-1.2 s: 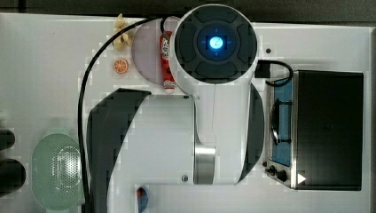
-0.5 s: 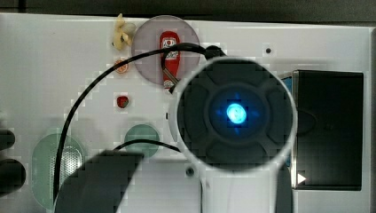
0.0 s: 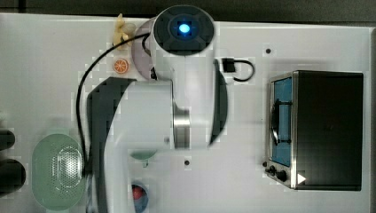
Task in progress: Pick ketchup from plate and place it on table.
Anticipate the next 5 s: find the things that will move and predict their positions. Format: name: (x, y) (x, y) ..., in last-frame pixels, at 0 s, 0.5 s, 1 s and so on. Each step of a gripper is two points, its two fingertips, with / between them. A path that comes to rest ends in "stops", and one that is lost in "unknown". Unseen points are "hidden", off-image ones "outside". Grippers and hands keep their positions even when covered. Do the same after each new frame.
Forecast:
red ketchup bottle: hidden hidden hidden hidden (169, 60) (169, 58) (171, 56) hidden (215, 68) (220, 92) (209, 105)
gripper: (195, 105)/(167, 84) (188, 95)/(161, 85) (189, 71)/(164, 69) (184, 64)/(159, 63) (181, 63)/(159, 62) (179, 63)/(163, 63) (186, 59)/(167, 57) (199, 51)/(176, 45) (223, 80)/(200, 71) (228, 116)/(208, 107) (216, 137)/(199, 127)

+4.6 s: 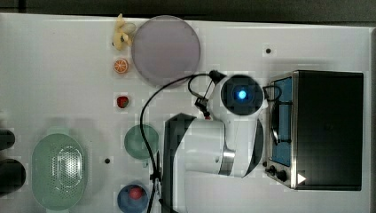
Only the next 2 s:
red ketchup bottle: (221, 95) (208, 106) (196, 117) (193, 122) (193, 122)
gripper: (228, 119)/(208, 110) (213, 137)/(197, 127) (206, 131)/(184, 118) (209, 127)/(187, 113) (220, 112)/(195, 89)

